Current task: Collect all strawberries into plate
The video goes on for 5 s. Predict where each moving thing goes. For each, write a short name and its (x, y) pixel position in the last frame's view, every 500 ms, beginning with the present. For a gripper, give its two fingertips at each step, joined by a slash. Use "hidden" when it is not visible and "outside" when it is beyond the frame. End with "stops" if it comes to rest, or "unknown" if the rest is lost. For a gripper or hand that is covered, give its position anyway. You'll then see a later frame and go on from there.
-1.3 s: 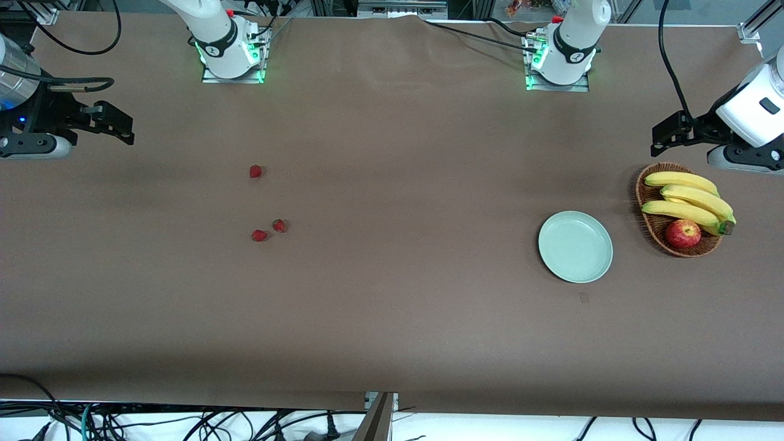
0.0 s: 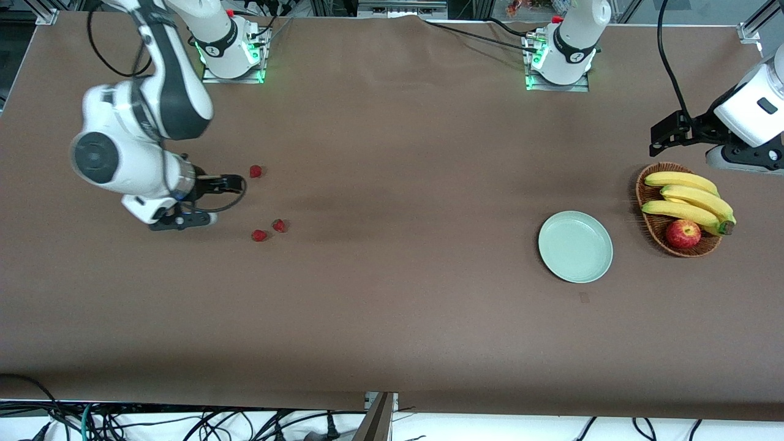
red strawberry: (255, 172) (255, 172) (255, 172) (255, 172) (315, 174) (379, 176) (443, 179) (471, 178) (483, 180) stops
robot's left gripper: (652, 151)/(704, 157) (652, 151)/(703, 157) (651, 151)/(702, 157) (651, 151)/(702, 157) (651, 151)/(702, 157) (651, 151)/(702, 157) (651, 151)/(702, 157) (651, 151)/(702, 157) (646, 151)/(697, 157) (583, 166)/(625, 176) (506, 195)/(541, 199)
robot's right gripper: (201, 194)/(236, 191) (233, 181)/(263, 179) (236, 172)/(261, 171) (249, 171)/(259, 171) (276, 176)/(287, 176) (359, 174)/(370, 177) (441, 179)/(450, 183) (466, 169)/(482, 175) (420, 192)/(445, 203) (312, 230)/(341, 237) (268, 236)/(296, 239)

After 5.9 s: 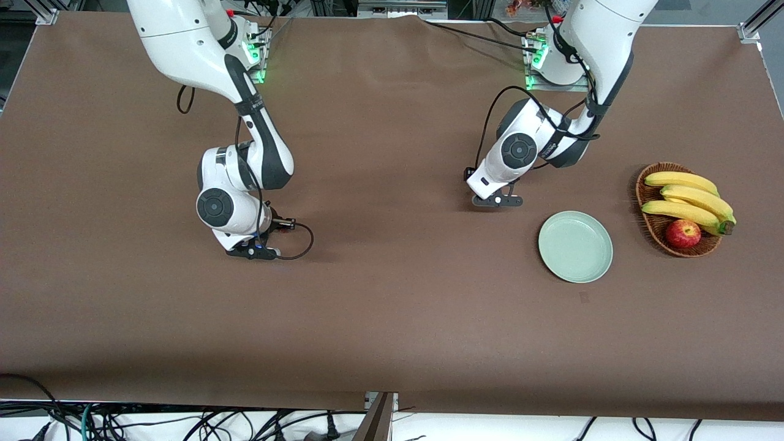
red strawberry: hidden hidden (404, 202) (461, 179) (497, 157) (499, 143) (497, 137) (497, 137) hidden hidden hidden
robot's left gripper: (472, 179)/(499, 180) (480, 183)/(491, 183) (503, 189)/(515, 189) (561, 210)/(572, 216) (565, 226)/(574, 234) (564, 213)/(587, 235) (533, 180)/(559, 196) (496, 151)/(525, 157) (482, 136)/(511, 140) (486, 136)/(502, 139) (491, 142)/(503, 144)
robot's right gripper: (274, 225)/(285, 226) (315, 220)/(325, 222) (412, 206)/(421, 210) (465, 185)/(476, 189) (415, 202)/(442, 212) (293, 233)/(324, 236) (246, 242)/(277, 240) (245, 243)/(271, 241) (260, 239)/(271, 238) (314, 233)/(325, 234) (382, 217)/(393, 219)

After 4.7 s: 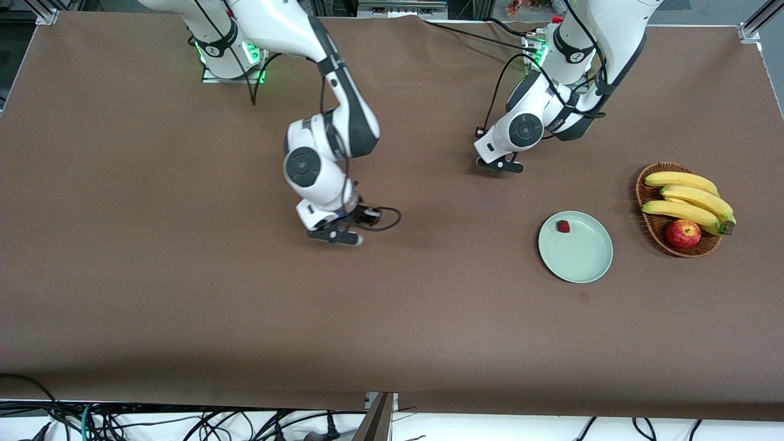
red strawberry: hidden hidden hidden (472, 199) (488, 218) (489, 217) hidden hidden hidden hidden hidden
robot's left gripper: (487, 136)/(499, 138) (507, 159)/(520, 162) (559, 210)/(572, 216) (591, 242)/(600, 252) (572, 233)/(594, 257) (516, 225)/(540, 250) (483, 217)/(508, 237) (476, 207)/(500, 222) (494, 218)/(504, 223) (540, 226)/(551, 233) (570, 254)/(578, 264)
robot's right gripper: (356, 223)/(367, 225) (385, 216)/(396, 218) (424, 201)/(434, 204) (455, 186)/(475, 194) (407, 201)/(438, 214) (299, 201)/(338, 212) (185, 185)/(226, 196) (112, 139)/(156, 145) (111, 142)/(158, 147) (107, 145)/(156, 150) (107, 147)/(155, 152)

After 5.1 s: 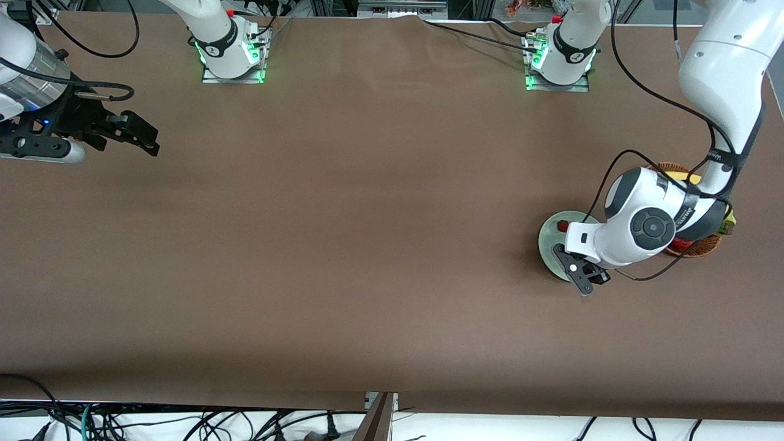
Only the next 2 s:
robot's left gripper: (570, 257)/(578, 268) (565, 253)/(580, 278) (566, 224)/(594, 252) (600, 203)/(638, 229) (637, 203)/(687, 218)

